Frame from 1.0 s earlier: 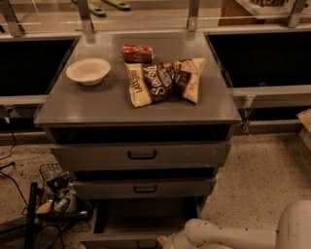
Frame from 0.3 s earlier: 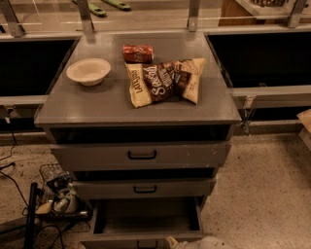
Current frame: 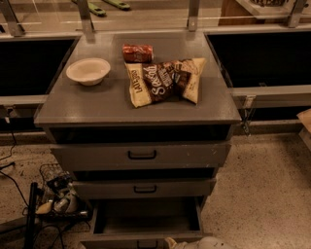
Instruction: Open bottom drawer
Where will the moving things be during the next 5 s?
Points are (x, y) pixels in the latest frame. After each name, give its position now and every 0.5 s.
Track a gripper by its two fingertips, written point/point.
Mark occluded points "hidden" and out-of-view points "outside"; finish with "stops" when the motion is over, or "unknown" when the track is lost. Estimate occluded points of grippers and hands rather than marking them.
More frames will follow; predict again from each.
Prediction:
gray drawer with black handle: (146, 224) (146, 224) (146, 224) (146, 224) (146, 224) (146, 225) (146, 226) (146, 228) (146, 230) (146, 232) (145, 233)
robot gripper: (166, 239)/(166, 247) (169, 231)/(168, 247) (168, 226)/(166, 247) (165, 226)/(161, 247) (164, 224)/(158, 247) (163, 227)/(160, 247) (162, 231)/(160, 247) (164, 233)/(162, 247) (165, 238)/(163, 247) (164, 240)/(163, 247) (164, 242)/(163, 247)

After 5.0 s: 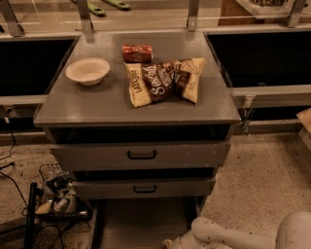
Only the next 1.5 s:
robot gripper: (164, 242)/(163, 247) (164, 245)/(164, 247) (164, 247)/(164, 247) (164, 247)/(164, 247)

